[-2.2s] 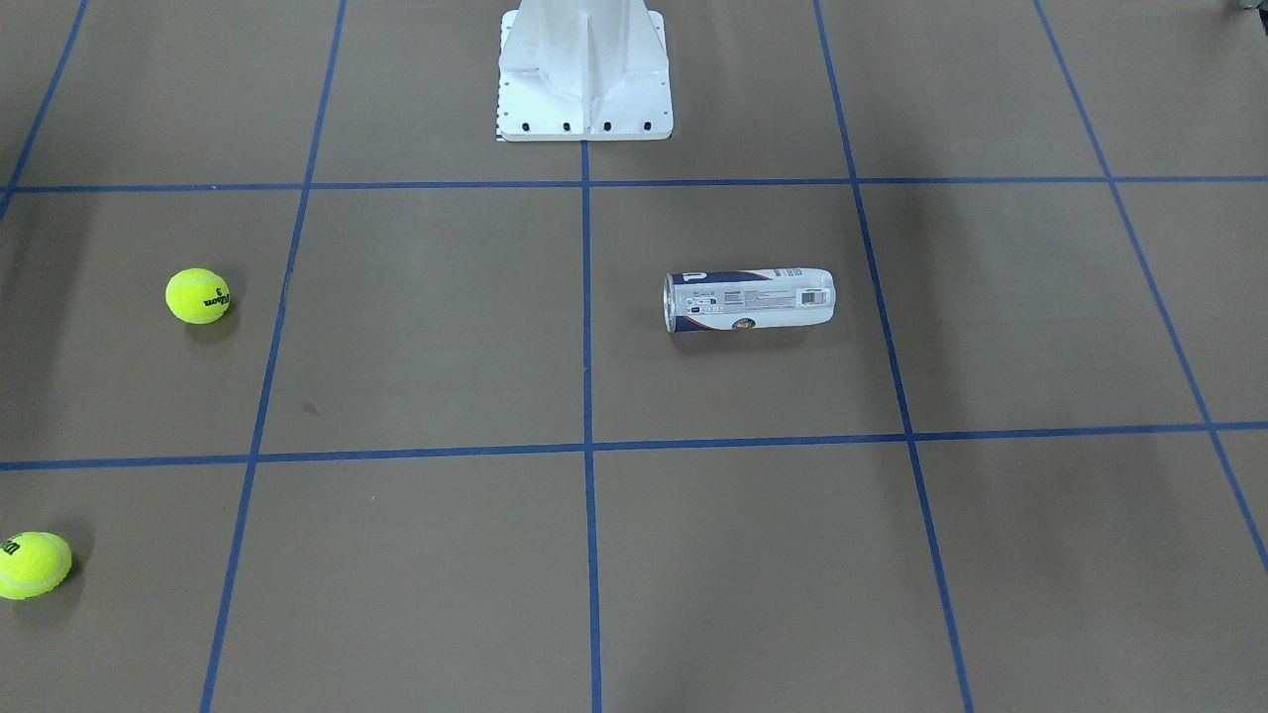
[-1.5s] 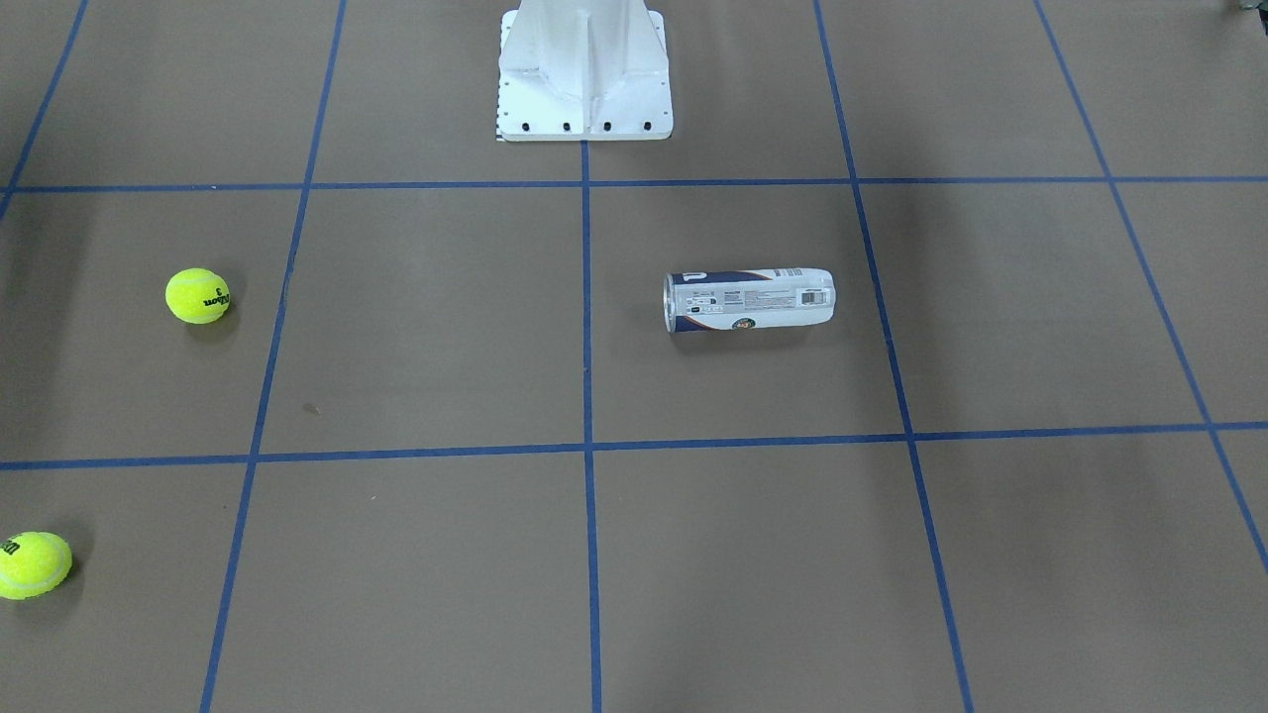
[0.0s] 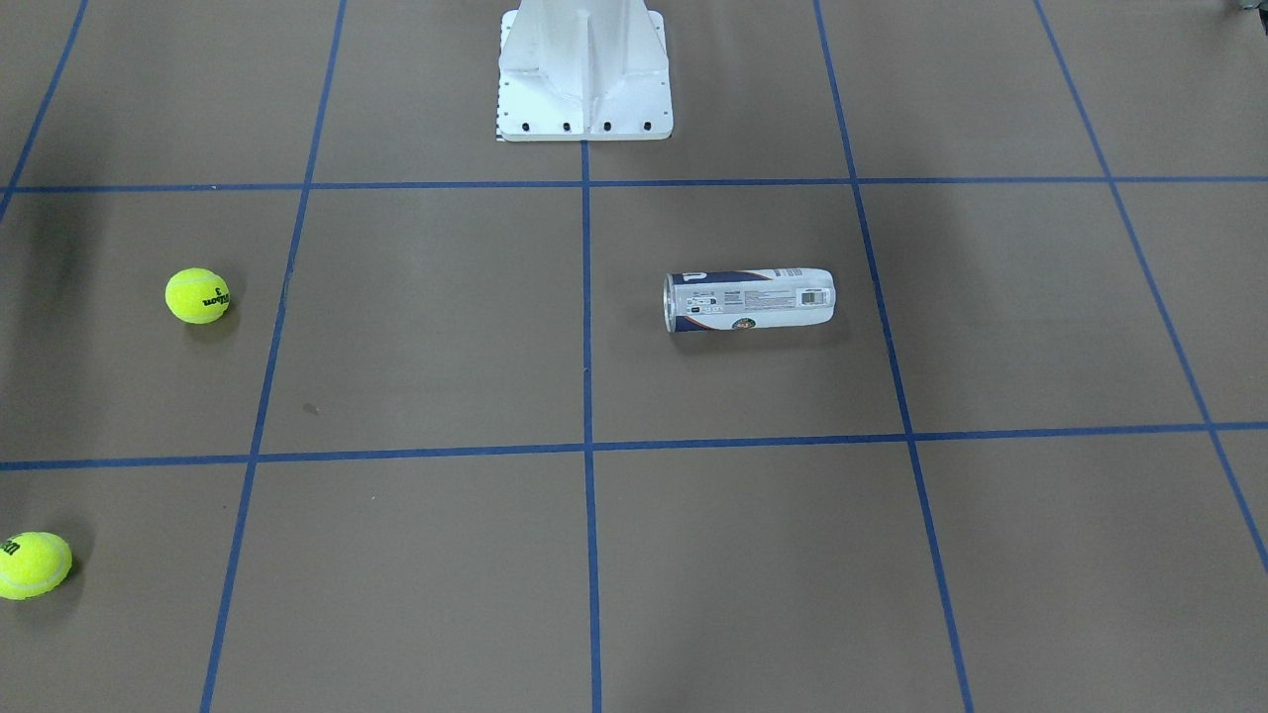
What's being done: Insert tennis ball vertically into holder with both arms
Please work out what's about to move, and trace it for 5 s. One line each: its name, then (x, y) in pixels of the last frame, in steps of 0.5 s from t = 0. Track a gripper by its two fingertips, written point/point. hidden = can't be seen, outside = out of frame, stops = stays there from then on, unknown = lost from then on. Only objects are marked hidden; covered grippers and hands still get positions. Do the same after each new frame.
robot's left gripper: outside outside (1263, 351)/(1158, 287) (998, 347)/(938, 274) (838, 315)/(810, 244) (775, 312)/(754, 246) (708, 305)/(693, 243) (686, 302)/(677, 245) (680, 314)/(676, 260) (676, 322)/(671, 267) (680, 329)/(671, 274)

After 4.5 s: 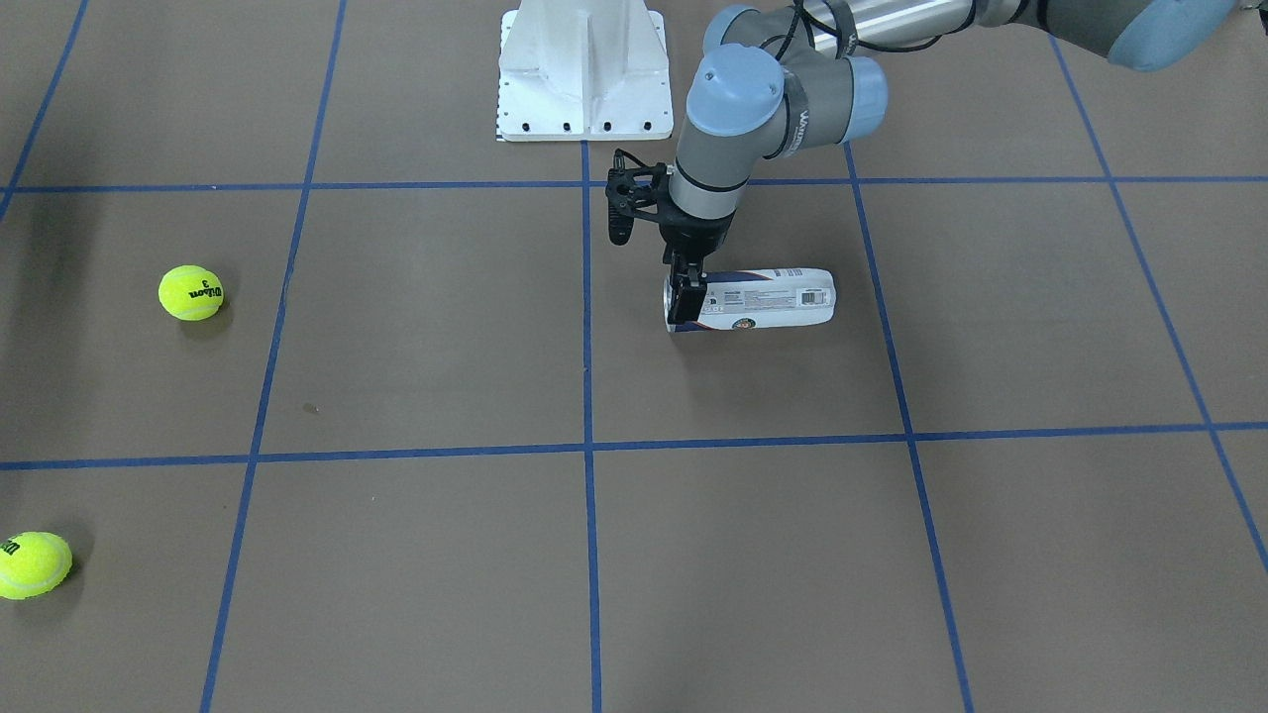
white tennis ball can: (749, 299) (749, 300) (749, 302) (749, 303) (747, 302) (746, 302) (726, 284) (676, 241) (630, 222) (584, 214) (549, 213)
robot's left gripper: (676, 322)/(671, 267) (679, 329)/(671, 274) (681, 337)/(671, 283) (683, 344)/(673, 289) (681, 351)/(672, 299) (681, 350)/(672, 303) (662, 329)/(654, 283) (611, 273)/(598, 226) (544, 210)/(525, 155) (523, 192)/(498, 127) (527, 227)/(500, 159)

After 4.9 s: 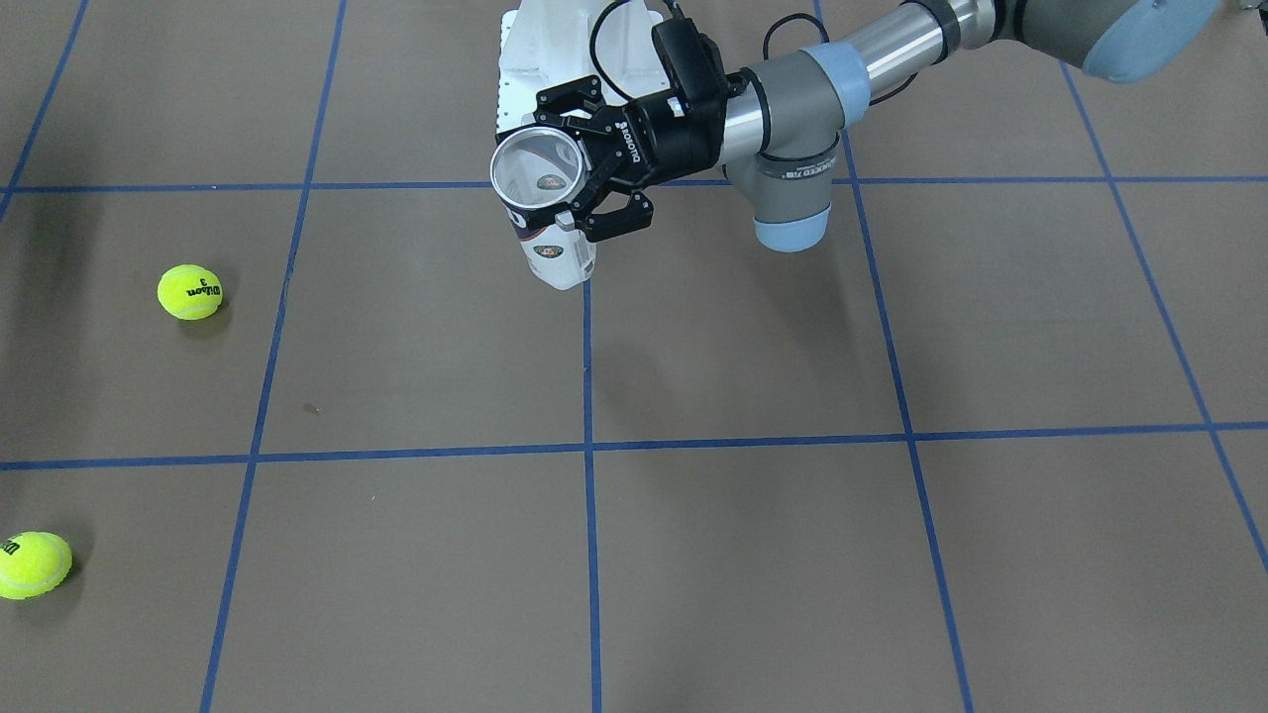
white tennis ball can: (547, 208) (560, 237) (569, 257) stops
robot's left gripper: (527, 219)/(500, 151) (544, 253)/(520, 189) (563, 280)/(543, 219) (553, 267)/(537, 212) (545, 254)/(530, 199) (555, 261)/(536, 195) (560, 263)/(540, 196) (571, 262)/(552, 196) stops

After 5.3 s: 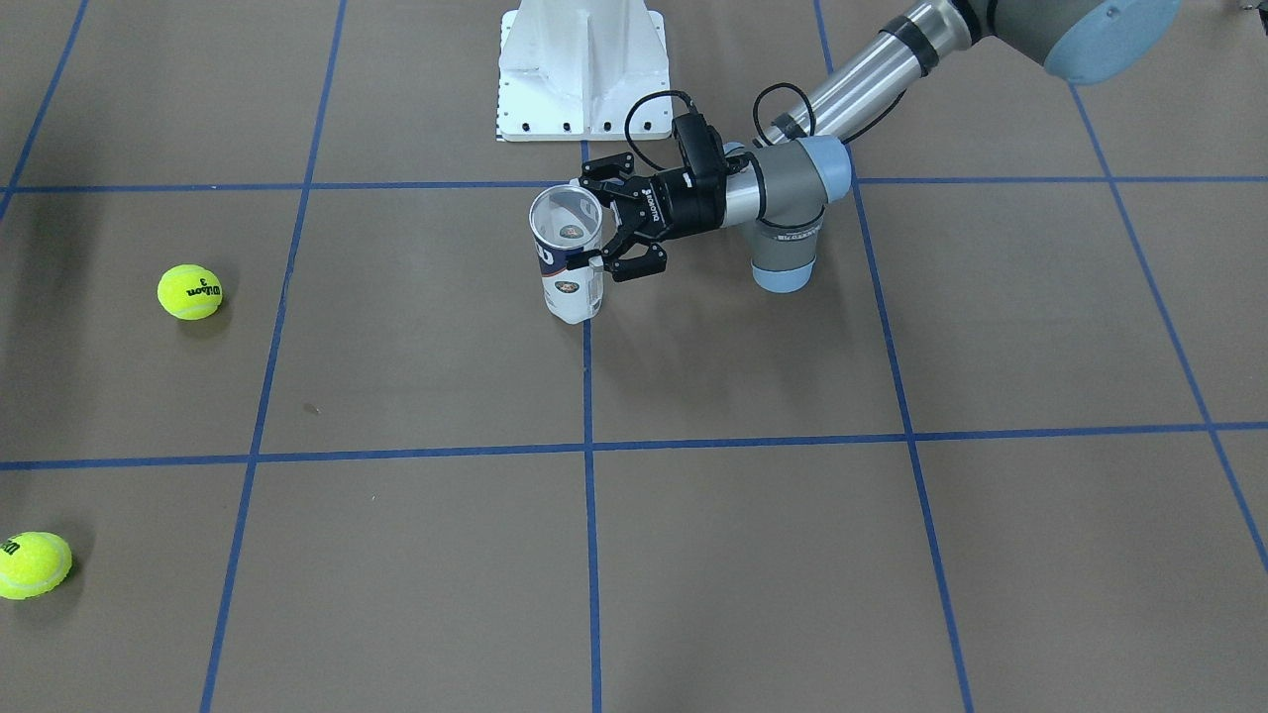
yellow tennis ball: (190, 293) (190, 293) (190, 293) (190, 293) (190, 293) (190, 293) (190, 293) (199, 292) (210, 290) (270, 283) (373, 253)
robot's right gripper: outside outside (91, 291)/(8, 293) (233, 292)/(158, 289) (219, 285)/(143, 286) (212, 293)/(138, 296) (222, 293)/(149, 296) (226, 291)/(160, 295) (228, 286)/(177, 291) (295, 297)/(240, 304) (417, 247)/(356, 248)

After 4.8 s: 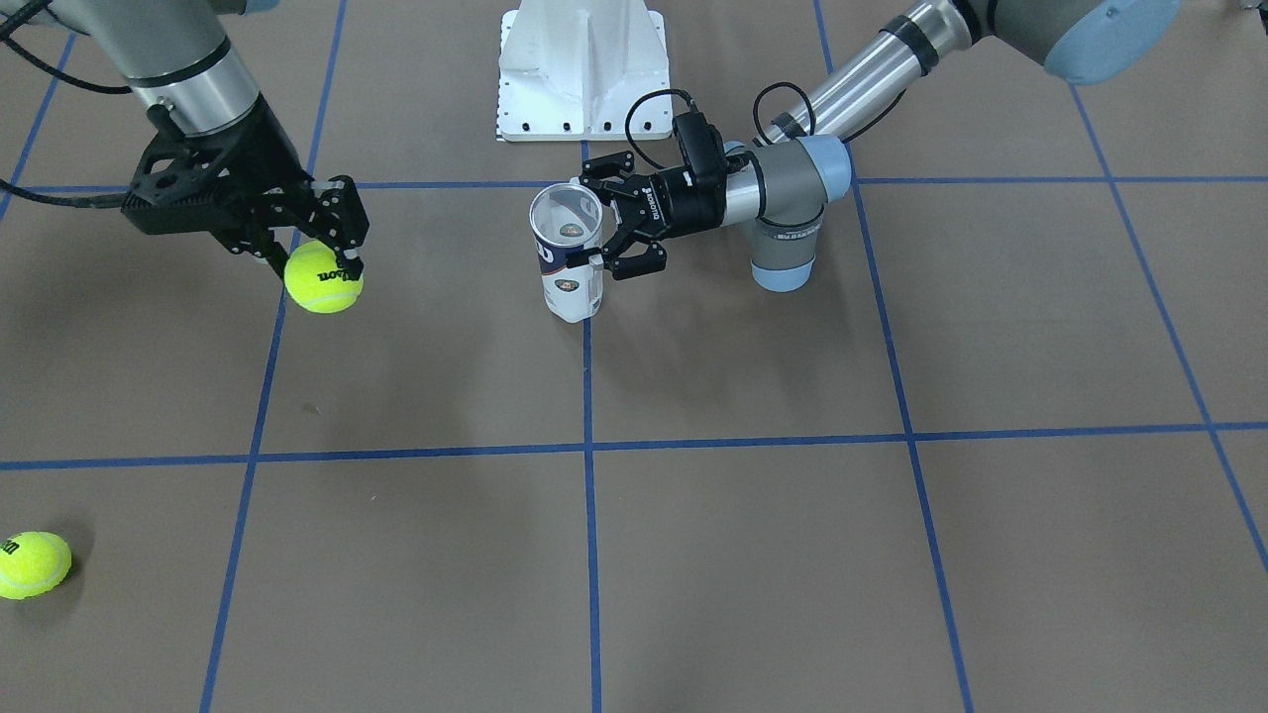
yellow tennis ball: (323, 277) (434, 223) (520, 183) (548, 184) (555, 221) (562, 259) (569, 293) stops
robot's right gripper: (360, 275)/(301, 279) (480, 213)/(419, 212) (562, 185)/(502, 181) (586, 177)/(527, 173) (590, 178)/(530, 173) (601, 171)/(517, 166) (588, 175)/(502, 171) (402, 267)/(304, 264) (143, 473)/(30, 480) outside outside

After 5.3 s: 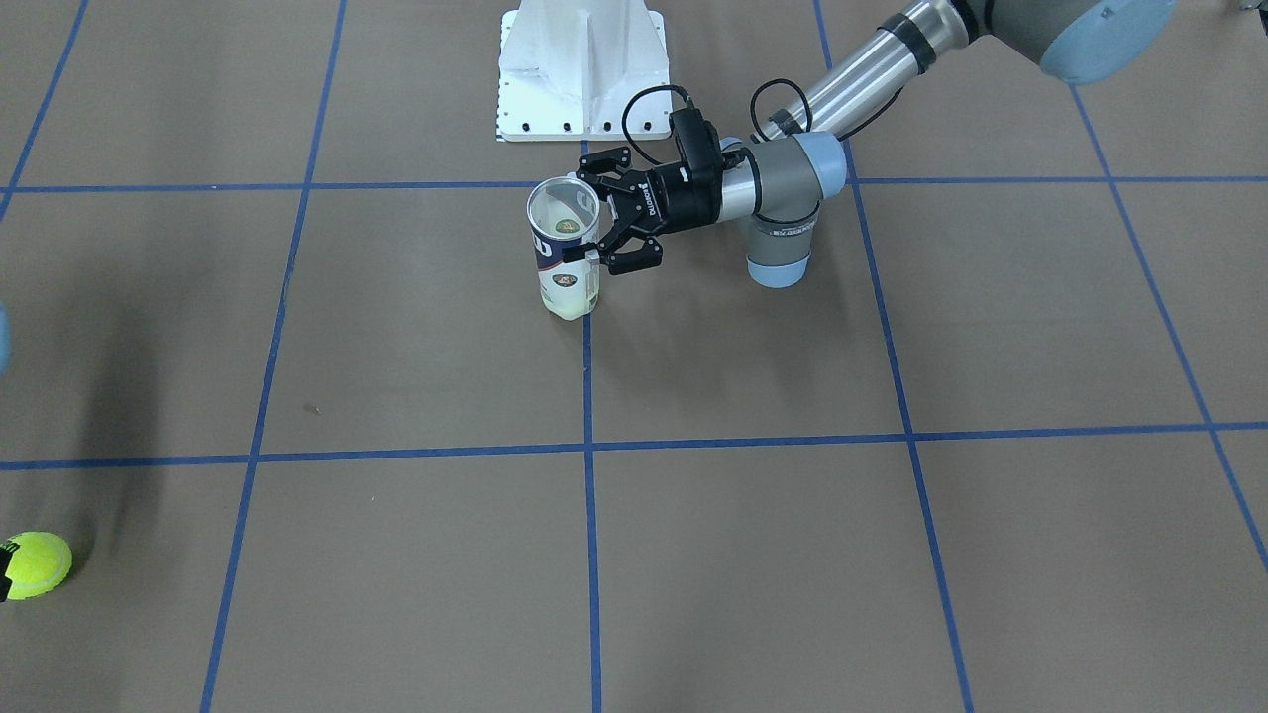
yellow tennis ball: (32, 564) (34, 564) (36, 564) (37, 564) (71, 532) (227, 402) (399, 258) (491, 180) (524, 154) (536, 154) (541, 156)
robot's right gripper: (26, 592)/outside (54, 575)/outside (57, 568)/outside (69, 570)/(2, 578) (139, 510)/(72, 513) (309, 370)/(246, 368) (468, 245)/(407, 240) (539, 173)/(480, 169) (561, 158)/(503, 155) (574, 155)/(515, 152) (575, 164)/(516, 161)

